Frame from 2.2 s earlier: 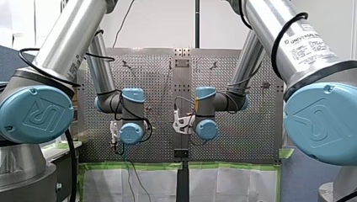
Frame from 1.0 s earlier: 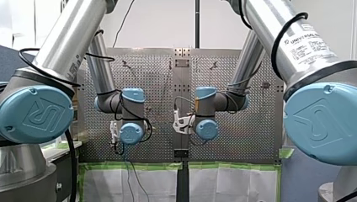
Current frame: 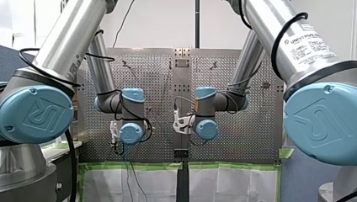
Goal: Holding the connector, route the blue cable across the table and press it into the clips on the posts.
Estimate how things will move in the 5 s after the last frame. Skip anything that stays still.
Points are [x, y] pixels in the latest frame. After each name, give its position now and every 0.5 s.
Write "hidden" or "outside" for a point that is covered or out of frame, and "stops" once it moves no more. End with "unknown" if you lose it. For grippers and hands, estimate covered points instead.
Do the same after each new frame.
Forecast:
blue cable with connector: [134, 165] [132, 165] [132, 165] [132, 165] [133, 165] [133, 165] [133, 165] [133, 165] [133, 162] [130, 155] [123, 148]
robot's left gripper: [145, 122] [145, 122] [145, 122] [145, 122] [145, 122] [146, 122] [146, 122] [146, 122] [144, 125] [144, 113] [137, 99]
robot's right gripper: [191, 120] [191, 120] [191, 120] [191, 120] [191, 120] [187, 132] [187, 134] [187, 134] [189, 128] [184, 108] [175, 94]

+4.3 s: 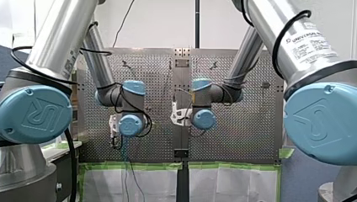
blue cable with connector: [133, 157] [126, 151] [119, 144] [112, 138] [111, 135] [109, 132] [107, 129] stops
robot's left gripper: [145, 120] [141, 104] [130, 92] [122, 79] [120, 70] [119, 65] [116, 60] [112, 63] [114, 63] [114, 62] [115, 68]
robot's right gripper: [188, 116] [177, 97] [171, 93] [163, 85] [159, 77] [158, 70] [155, 65] [152, 60] [151, 57] [153, 56] [156, 53]

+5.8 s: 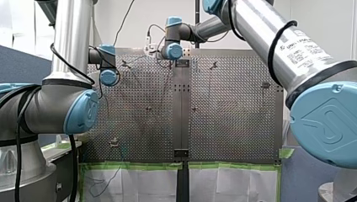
blue cable with connector: [108, 128] [111, 131] [112, 132] [112, 131] [115, 130] [115, 131] stops
robot's left gripper: [110, 73] [111, 73] [116, 75] [119, 69] [129, 61] [140, 58] [142, 73] [135, 67] stops
robot's right gripper: [155, 54] [155, 67] [161, 81] [165, 85] [168, 85] [169, 85] stops

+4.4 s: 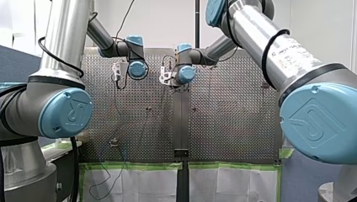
blue cable with connector: [115, 133] [115, 133] [114, 134] [113, 133] [111, 130] [110, 128] stops
robot's left gripper: [137, 67] [137, 67] [136, 72] [134, 83] [135, 97] [135, 109] [137, 112] [138, 108] [137, 111] [134, 105] [134, 107]
robot's right gripper: [172, 85] [172, 85] [172, 90] [171, 96] [171, 103] [170, 104] [171, 105] [172, 106] [175, 105] [178, 102] [179, 101]

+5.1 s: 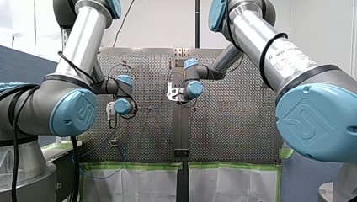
blue cable with connector: [112, 126] [112, 126] [112, 126] [113, 126] [113, 125] [113, 125] [113, 125] [113, 125] [113, 125] [113, 122] [115, 114]
robot's left gripper: [134, 108] [133, 109] [140, 105] [152, 102] [163, 104] [161, 105] [163, 108] [163, 108] [163, 106] [160, 93] [157, 82]
robot's right gripper: [179, 101] [179, 102] [179, 102] [182, 102] [183, 96] [181, 98] [180, 98] [180, 98] [180, 97] [181, 84] [183, 69]

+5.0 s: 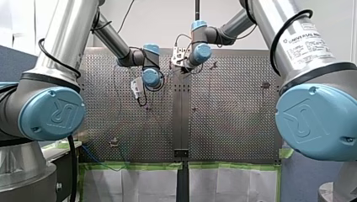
blue cable with connector: [115, 114] [116, 106] [115, 104] [115, 103] [116, 102] [117, 102] [117, 101] [118, 101] [120, 99] [122, 97] [124, 97]
robot's left gripper: [157, 82] [155, 69] [157, 60] [162, 66] [160, 70] [158, 69] [159, 66] [159, 71] [159, 68] [161, 72] [162, 72]
robot's right gripper: [183, 69] [185, 51] [185, 55] [187, 59] [189, 62] [187, 55] [190, 60] [194, 64] [199, 65] [199, 67] [203, 74]

